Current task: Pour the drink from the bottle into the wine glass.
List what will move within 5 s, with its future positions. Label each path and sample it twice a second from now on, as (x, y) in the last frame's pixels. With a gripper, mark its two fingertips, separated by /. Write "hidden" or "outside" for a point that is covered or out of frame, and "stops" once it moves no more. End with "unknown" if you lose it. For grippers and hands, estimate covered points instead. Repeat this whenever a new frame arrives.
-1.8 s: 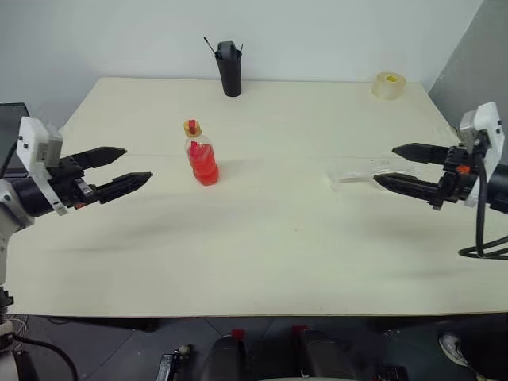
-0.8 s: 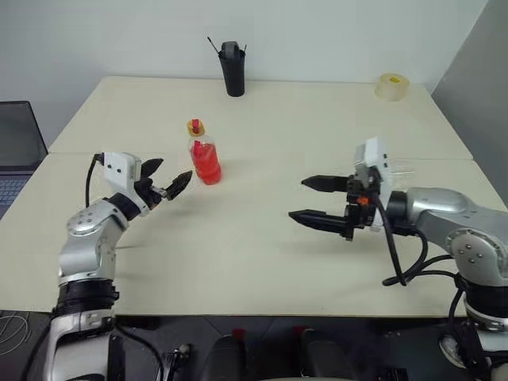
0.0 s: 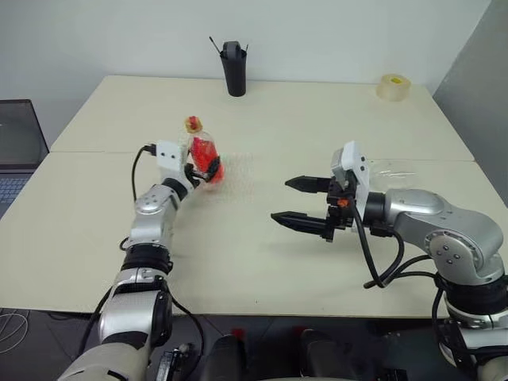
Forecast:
plastic bottle of red drink: (203, 154) (203, 154) (211, 153) (246, 180) (275, 202) (281, 204) (285, 208) (291, 207) (291, 203) (298, 200) (300, 201)
yellow bottle cap: (193, 126) (193, 126) (203, 124) (243, 149) (276, 169) (283, 172) (289, 178) (296, 176) (295, 172) (305, 168) (308, 170)
left gripper: (190, 149)/(219, 156) (193, 148)/(225, 154) (199, 148)/(228, 153) (246, 175)/(264, 188) (285, 196)/(298, 213) (291, 199)/(304, 215) (295, 204)/(307, 220) (300, 202)/(311, 219) (297, 198)/(309, 213) (303, 194)/(315, 209) (306, 195)/(317, 210)
right gripper: (285, 183)/(271, 215) (287, 182)/(271, 214) (290, 177)/(274, 210) (289, 168)/(270, 202) (289, 160)/(266, 192) (287, 160)/(269, 183) (287, 166)/(280, 183) (292, 161)/(293, 182) (306, 139)/(295, 169) (311, 140)/(284, 159) (312, 154)/(285, 162)

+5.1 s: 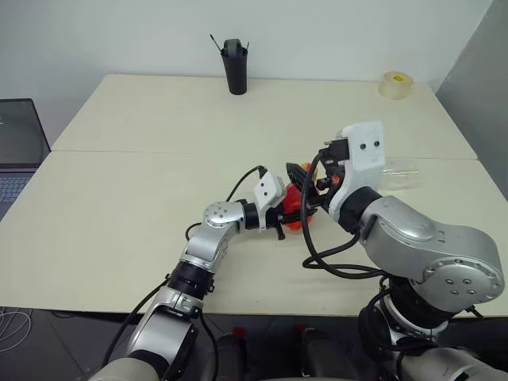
plastic bottle of red drink: (299, 202) (299, 202) (306, 205) (306, 211) (304, 211) (304, 206) stops
yellow bottle cap: (308, 171) (307, 171) (315, 176) (315, 184) (312, 181) (313, 175) stops
left gripper: (306, 195)/(317, 210) (306, 195)/(317, 210) (312, 200)/(324, 215) (312, 205)/(324, 222) (310, 205)/(322, 221) (311, 200)/(323, 216) stops
right gripper: (313, 157)/(287, 164) (310, 161)/(292, 167) (311, 167)/(303, 178) (306, 176)/(304, 191) (321, 158)/(311, 192) (317, 151)/(291, 179) (316, 155)/(288, 181) (319, 161)/(293, 187) (315, 162)/(290, 187) (306, 153)/(280, 174) (319, 155)/(294, 172)

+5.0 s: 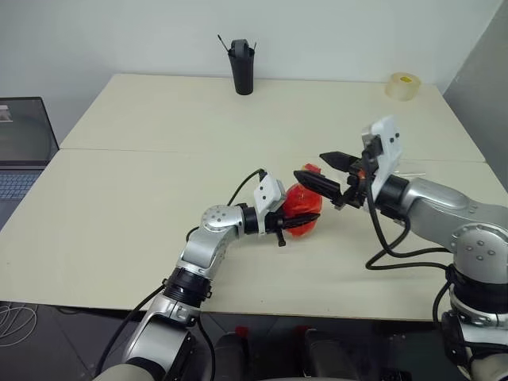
plastic bottle of red drink: (303, 204) (303, 204) (303, 204) (303, 204) (302, 203) (281, 192) (203, 156) (178, 157) (175, 159) stops
yellow bottle cap: (311, 172) (311, 172) (311, 172) (310, 170) (318, 166) (377, 162) (430, 189) hidden hidden hidden (374, 214)
left gripper: (309, 198)/(321, 214) (309, 198)/(320, 214) (309, 198)/(320, 214) (309, 198)/(320, 213) (308, 197)/(319, 213) (284, 187)/(298, 201) (193, 152)/(219, 157) (166, 156)/(192, 159) (160, 171)/(192, 174) (156, 184)/(191, 187) (184, 202)/(213, 212)
right gripper: (319, 155)/(294, 172) (322, 154)/(296, 174) (316, 149)/(290, 170) (313, 149)/(288, 168) (320, 154)/(296, 175) (319, 164)/(297, 187) (307, 186)/(287, 211) (284, 186)/(262, 212) (289, 184)/(267, 210) (297, 183)/(276, 209) (329, 171)/(306, 185)

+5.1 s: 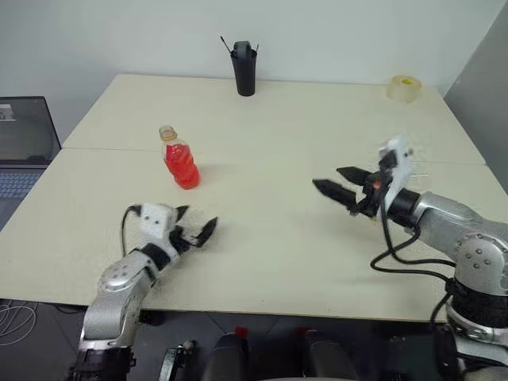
clear wine glass: (379, 175) (379, 175) (379, 175) (379, 175) (381, 176) (336, 170) (292, 164) (252, 161) (253, 165) stops
left gripper: (190, 206)/(217, 217) (253, 183)/(273, 210) (271, 187)/(288, 216) (267, 186)/(285, 215) (264, 185)/(283, 215) (243, 189)/(265, 216) (223, 193)/(247, 216) (207, 196)/(233, 217) (208, 195)/(233, 215) (207, 194)/(232, 214) (177, 189)/(207, 199)
right gripper: (336, 169)/(312, 180) (356, 162)/(348, 164) (371, 161)/(370, 181) (365, 158)/(365, 181) (367, 165)/(367, 176) (330, 167)/(327, 175) (293, 169)/(287, 174) (258, 171)/(248, 173) (259, 180)/(246, 187) (267, 183)/(245, 198) (293, 139)/(275, 171)

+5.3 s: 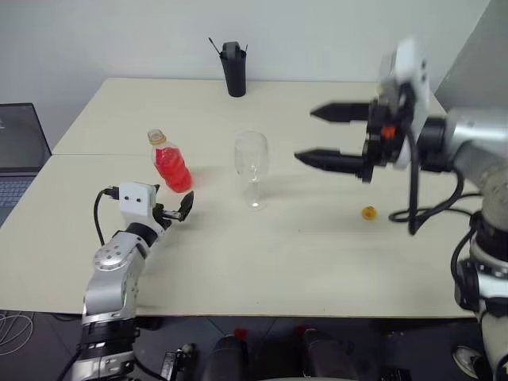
plastic bottle of red drink: (173, 160) (173, 160) (173, 160) (181, 160) (193, 141) (206, 122) (213, 119) (218, 118) (221, 115) (220, 112) (216, 110)
left gripper: (159, 185)/(193, 190) (152, 165)/(187, 171) (163, 151)/(198, 156) (168, 149)/(194, 152) (182, 129)/(204, 141) (196, 110)/(215, 129) (211, 105)/(221, 129) (227, 103)/(226, 129) (236, 100)/(229, 126) (235, 100)/(228, 125) (233, 98)/(225, 123)
right gripper: (310, 113)/(294, 155) (283, 98)/(267, 133) (284, 98)/(266, 133) (302, 108)/(283, 144) (320, 127)/(294, 162) (338, 146)/(305, 180) (332, 151)/(300, 185) (327, 152)/(295, 186) stops

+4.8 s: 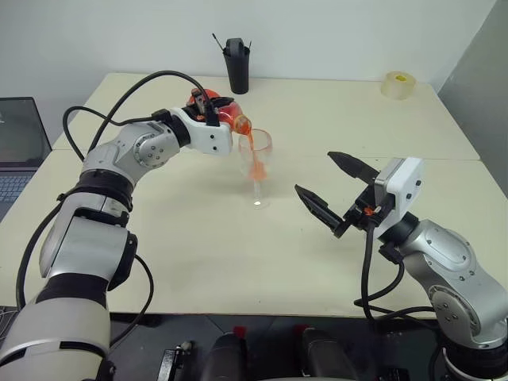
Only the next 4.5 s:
plastic bottle of red drink: (217, 111) (214, 104) (213, 100) (213, 100) (213, 104) (204, 122) (155, 155) (157, 164) stops
left gripper: (234, 99)/(226, 124) (232, 92)/(223, 118) (231, 88)/(222, 114) (232, 87)/(222, 114) (228, 89)/(223, 116) (203, 106)/(213, 128) (141, 145)/(167, 147) (141, 156)/(174, 160) (132, 163)/(167, 168) (114, 153)/(149, 167)
right gripper: (327, 153)/(294, 185) (327, 153)/(294, 185) (326, 154)/(293, 186) (325, 154)/(292, 187) (320, 151)/(288, 184) (301, 135)/(272, 168) (262, 149)/(241, 187) (260, 159)/(240, 196) (260, 164)/(242, 202) (284, 167)/(268, 203)

